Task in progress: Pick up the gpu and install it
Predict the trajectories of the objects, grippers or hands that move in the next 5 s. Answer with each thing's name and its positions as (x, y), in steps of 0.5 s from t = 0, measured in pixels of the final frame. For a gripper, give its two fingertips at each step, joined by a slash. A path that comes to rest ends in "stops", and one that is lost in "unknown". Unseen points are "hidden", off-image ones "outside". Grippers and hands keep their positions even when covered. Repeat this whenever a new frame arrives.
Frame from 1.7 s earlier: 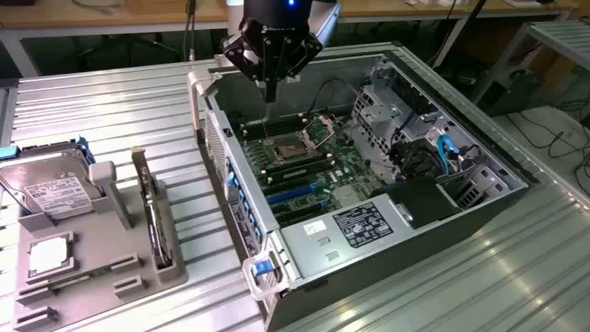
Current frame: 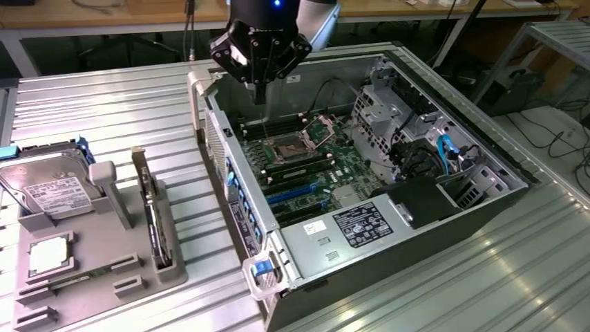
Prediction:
gripper: (259, 101)/(259, 101) (256, 101)/(256, 101) (251, 102)/(251, 102) (244, 103)/(244, 104) (240, 104)/(240, 104) (232, 106)/(232, 106) (222, 108)/(221, 108) (216, 110)/(215, 111) (211, 113)/(210, 113) (206, 117)/(205, 117) (198, 122)/(197, 122)

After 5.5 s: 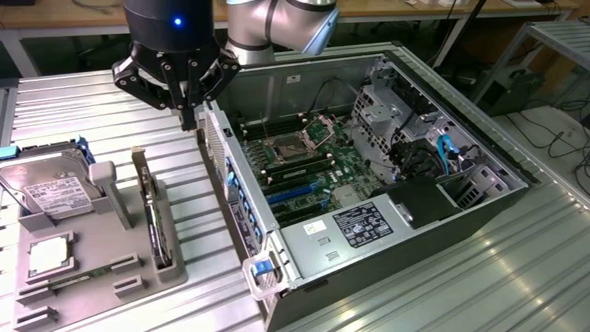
gripper: (189, 126)/(189, 126) (180, 130)/(180, 131) (170, 135)/(169, 136) (158, 140)/(157, 140) (141, 147)/(140, 147) (129, 153)/(128, 153) (126, 154)/(126, 154) (126, 154)/(126, 154) (126, 154)/(125, 154) (137, 151)/(114, 157) (152, 150)/(98, 163)

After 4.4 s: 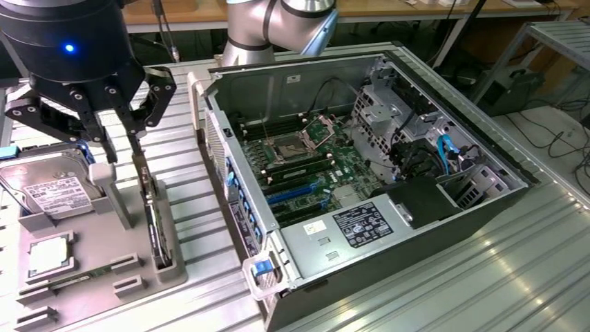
gripper: (134, 152)/(117, 156) (152, 147)/(97, 161) (155, 159)/(102, 172) (156, 163)/(104, 176) (158, 170)/(108, 183) (160, 173)/(110, 186) (161, 176)/(112, 189) (162, 180)/(113, 192) (163, 183)/(115, 195) (164, 187)/(117, 199) (165, 191)/(119, 203)

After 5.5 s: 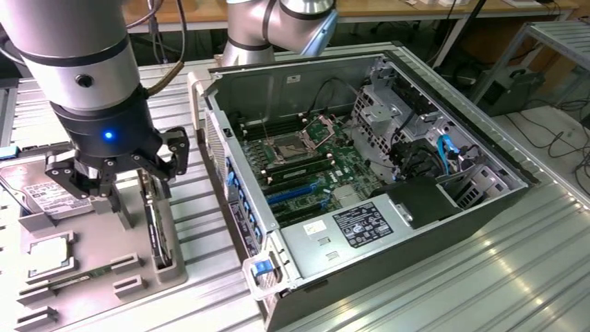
gripper: (166, 194)/(120, 206) (166, 200)/(122, 212) (167, 205)/(124, 217) (169, 211)/(127, 223) (169, 213)/(128, 225) (170, 216)/(129, 227) (171, 219)/(131, 230) stops

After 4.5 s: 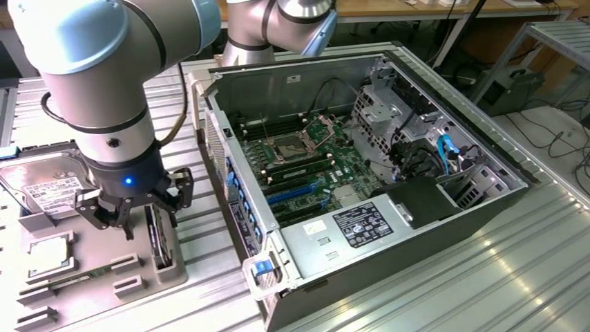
gripper: (172, 224)/(133, 235) (172, 223)/(133, 234) (171, 224)/(135, 234) (163, 228)/(147, 232) (163, 228)/(150, 231) (162, 227)/(149, 230) (161, 225)/(149, 228) stops

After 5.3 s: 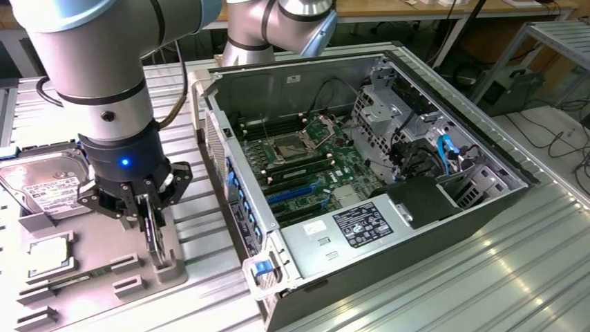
graphics card: (149, 210) (149, 209) (148, 207) (148, 206) (147, 204) (146, 202) (145, 200) (144, 199) (144, 198) stops
gripper: (160, 223)/(147, 226) (160, 225)/(147, 228) (159, 221)/(145, 225) (158, 220)/(144, 223) (158, 219)/(144, 222) (157, 218)/(143, 221) (157, 216)/(143, 220) (156, 215)/(142, 219) (156, 214)/(141, 217) stops

